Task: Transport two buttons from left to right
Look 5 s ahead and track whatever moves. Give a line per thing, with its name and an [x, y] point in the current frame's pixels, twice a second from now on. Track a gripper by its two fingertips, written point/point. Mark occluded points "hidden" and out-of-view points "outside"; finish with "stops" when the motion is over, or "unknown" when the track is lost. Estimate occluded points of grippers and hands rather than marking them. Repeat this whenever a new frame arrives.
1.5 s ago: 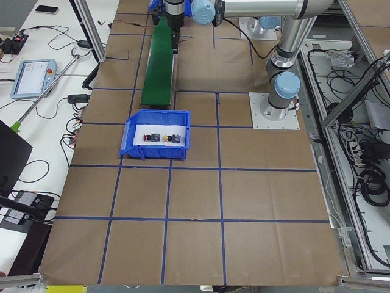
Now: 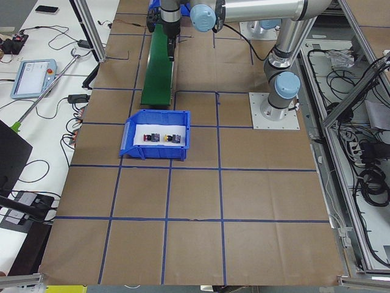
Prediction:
yellow push button: [172, 139] [172, 139] [172, 139] [172, 139] [172, 139] [172, 139] [172, 139] [172, 139] [168, 132] [164, 125] [159, 117]
robot's left gripper: [172, 61]/[174, 49] [169, 97]/[171, 82] [171, 120]/[173, 103] [169, 131]/[171, 115] [168, 138]/[170, 122] [170, 143]/[172, 128] [173, 147]/[174, 132] [173, 145]/[174, 135] [172, 143]/[173, 136] [168, 138]/[169, 131] [160, 122]/[162, 115]

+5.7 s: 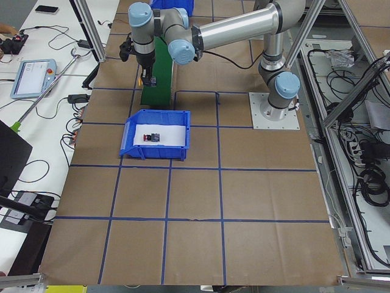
yellow push button: [147, 81] [151, 81] [154, 80] [157, 79] [158, 78] [158, 76] [158, 73] [158, 71] hidden [159, 65] [160, 62]
robot's left gripper: [149, 86]/[150, 80] [150, 72]/[151, 66] [156, 79]/[157, 74] [157, 83]/[159, 77] [150, 75]/[153, 64] [146, 66]/[150, 54] [141, 86]/[145, 72] [144, 117]/[147, 101] [144, 130]/[147, 114] [147, 136]/[150, 120] [151, 139]/[153, 124]

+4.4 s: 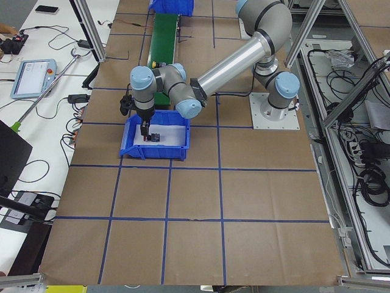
yellow push button: [159, 65] [159, 63] [160, 60] [160, 58] [160, 56] [161, 53] [161, 52] hidden hidden hidden hidden
red push button: [152, 137] [152, 137] [152, 137] [152, 137] [152, 138] [150, 135] [147, 126] [146, 111] [145, 94] [147, 81] [150, 80]
robot's left gripper: [146, 135]/[149, 119] [150, 139]/[153, 124] [150, 141]/[153, 127] [151, 144]/[153, 130] [152, 143]/[153, 133] [151, 141]/[152, 135] [148, 131]/[149, 124] [147, 117]/[148, 110] [146, 98]/[147, 91] [148, 78]/[149, 72] [151, 78]/[153, 73]
robot's right gripper: outside outside outside outside outside outside outside [187, 1]/outside [183, 0]/outside [174, 4]/outside [170, 11]/[172, 4]

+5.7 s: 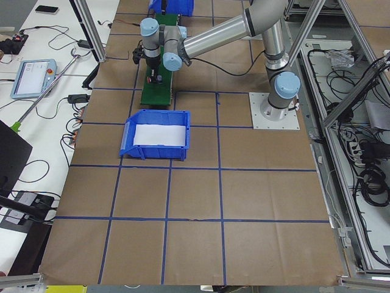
red push button: [155, 79] [156, 78] [156, 77] [157, 74] [157, 71] [158, 68] [158, 65] [158, 62] [158, 60] [159, 57] [159, 54]
robot's left gripper: [156, 83]/[157, 78] [155, 82]/[157, 72] [150, 72]/[153, 60] [155, 58]/[158, 46] [165, 50]/[168, 38] [179, 52]/[181, 40] stops
robot's right gripper: [164, 15]/[166, 7] [164, 19]/[166, 11] [164, 22]/[166, 15] [163, 26]/[164, 19] [164, 31]/[165, 24] [165, 30]/[165, 27] [161, 9]/[162, 5] outside outside outside [181, 5]/[181, 2]

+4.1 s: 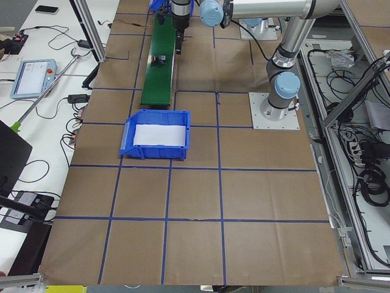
red push button: [158, 59] [159, 56] [159, 53] [160, 51] [160, 48] [161, 46] [161, 43] [161, 41] [162, 38] [162, 36] [162, 33]
robot's right gripper: outside outside [182, 5]/[182, 3] [184, 6]/[184, 0] outside outside outside outside [169, 5]/outside [169, 14]/[171, 6] [165, 20]/[167, 12]

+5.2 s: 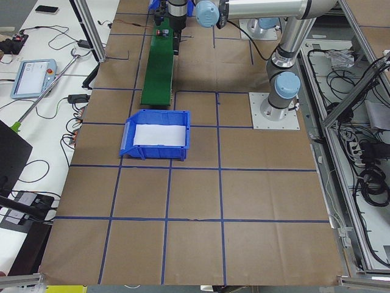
red push button: [162, 32] [162, 30] [163, 28] [162, 21] [161, 13] hidden hidden hidden hidden hidden hidden
robot's right gripper: [163, 21]/[165, 13] [162, 26]/[163, 18] [164, 32]/[166, 24] [163, 30]/[165, 25] [161, 11]/[162, 8] outside outside outside [169, 1]/outside stops

